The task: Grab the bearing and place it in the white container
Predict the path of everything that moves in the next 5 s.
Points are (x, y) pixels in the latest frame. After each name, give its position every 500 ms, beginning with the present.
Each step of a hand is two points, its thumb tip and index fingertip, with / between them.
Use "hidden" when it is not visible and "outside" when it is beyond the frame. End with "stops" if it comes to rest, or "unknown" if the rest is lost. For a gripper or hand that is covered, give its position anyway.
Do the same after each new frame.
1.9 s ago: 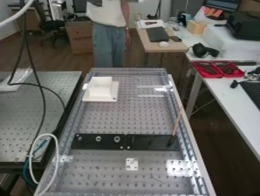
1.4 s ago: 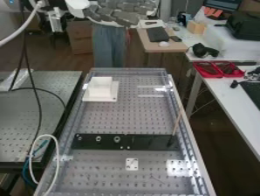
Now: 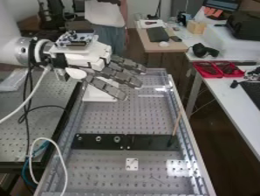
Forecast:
white and grey robot hand: (112, 69)/(145, 73) (111, 89)/(138, 92) (110, 109)/(131, 112) (110, 126)/(125, 129) (112, 132)/(126, 133) (112, 134)/(127, 136) (113, 137)/(125, 138) (113, 137)/(124, 137) stops
human hand, black glove on the left: (118, 3)/(120, 5) (119, 10)/(120, 13) (120, 17)/(119, 20) (120, 23)/(119, 26) (122, 26)/(120, 29) (122, 27)/(120, 30) (122, 29)/(120, 32) (121, 29)/(119, 32) (120, 30)/(119, 33) stops
human hand, bare on the right: (126, 42)/(126, 46) (125, 41)/(125, 45) (124, 40)/(125, 44) (123, 40)/(124, 43) (121, 39)/(122, 43) stops

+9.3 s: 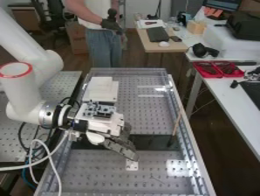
large silver bearing: hidden hidden hidden (118, 114) (114, 93) (110, 82) (107, 76) (104, 70) (100, 67) (97, 73) (97, 78)
white and grey robot hand: (115, 139)/(122, 139) (115, 133)/(123, 132) (116, 126)/(123, 125) (115, 114)/(121, 112) (111, 92)/(117, 92) (107, 81)/(114, 80) (104, 76)/(110, 75) (101, 70)/(107, 69) (97, 66)/(103, 65) (95, 73)/(100, 72) (94, 77)/(101, 76)
human hand, black glove on the left: (123, 32)/(121, 35) (122, 26)/(120, 29) (121, 21)/(119, 24) (120, 15)/(118, 18) (117, 8)/(115, 11) (116, 6)/(113, 9) (113, 6)/(110, 9) (109, 5)/(107, 8) (107, 7)/(104, 10) (105, 13)/(103, 15) (105, 13)/(103, 15)
human hand, bare on the right: (122, 40)/(123, 43) (122, 40)/(123, 44) (123, 40)/(123, 44) (123, 40)/(124, 44) (123, 41)/(125, 45) (123, 40)/(124, 44) (121, 39)/(122, 44) (119, 39)/(121, 43) (117, 37)/(118, 41) (115, 36)/(117, 40) (115, 36)/(117, 40)

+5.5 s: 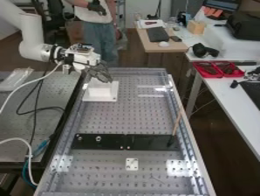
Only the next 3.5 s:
white and grey robot hand: (92, 77)/(104, 77) (92, 60)/(109, 60) (105, 37)/(128, 39) (112, 34)/(140, 34) (117, 32)/(147, 32) (120, 31)/(153, 30) (122, 32)/(155, 31) (123, 33)/(155, 32)
human hand, bare on the right: (116, 36)/(118, 40) (134, 29)/(141, 31) (148, 35)/(157, 35) stops

